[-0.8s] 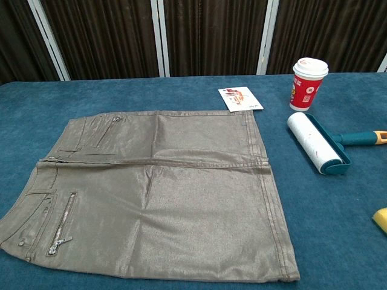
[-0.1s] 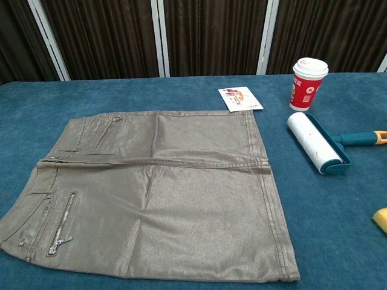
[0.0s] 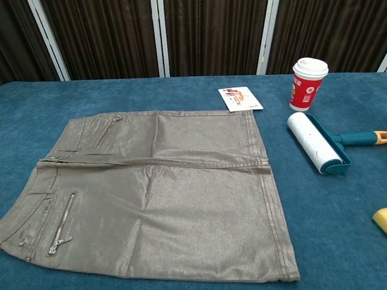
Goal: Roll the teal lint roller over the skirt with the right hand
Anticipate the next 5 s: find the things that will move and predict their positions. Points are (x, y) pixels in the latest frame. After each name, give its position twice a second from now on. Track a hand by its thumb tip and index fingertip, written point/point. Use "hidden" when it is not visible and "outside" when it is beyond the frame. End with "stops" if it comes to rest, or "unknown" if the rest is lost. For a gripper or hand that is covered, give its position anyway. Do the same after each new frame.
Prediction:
teal lint roller: (328, 143) (328, 143) (328, 143) (325, 132) (313, 125) (259, 141) (189, 196) (209, 185) (233, 168) (212, 190) (169, 234)
silver five-fingered robot hand: outside (382, 139)/(351, 103) (362, 149)/(331, 118) (359, 132)/(336, 112) (348, 118)/(331, 107) (295, 120)/(276, 111) (226, 154)/(206, 147) (242, 147)/(225, 141) (265, 134)/(248, 128) (243, 151)/(225, 144) (201, 185)/(181, 179)

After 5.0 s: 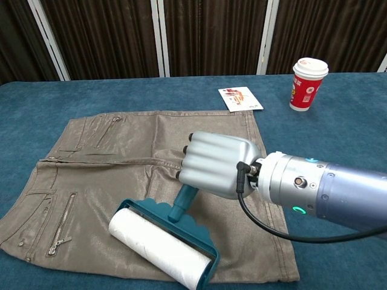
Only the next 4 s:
teal lint roller: (169, 234) (215, 185) (229, 169) (196, 204) (200, 204) (258, 157) (312, 132) (315, 140) (315, 140)
silver five-fingered robot hand: (201, 185)/(181, 179) (247, 146)/(229, 140) (261, 134)/(243, 128) (227, 163)/(209, 156) (231, 164)/(213, 156) (291, 127)/(275, 120) (353, 114)/(336, 103) (375, 148)/(327, 101) outside

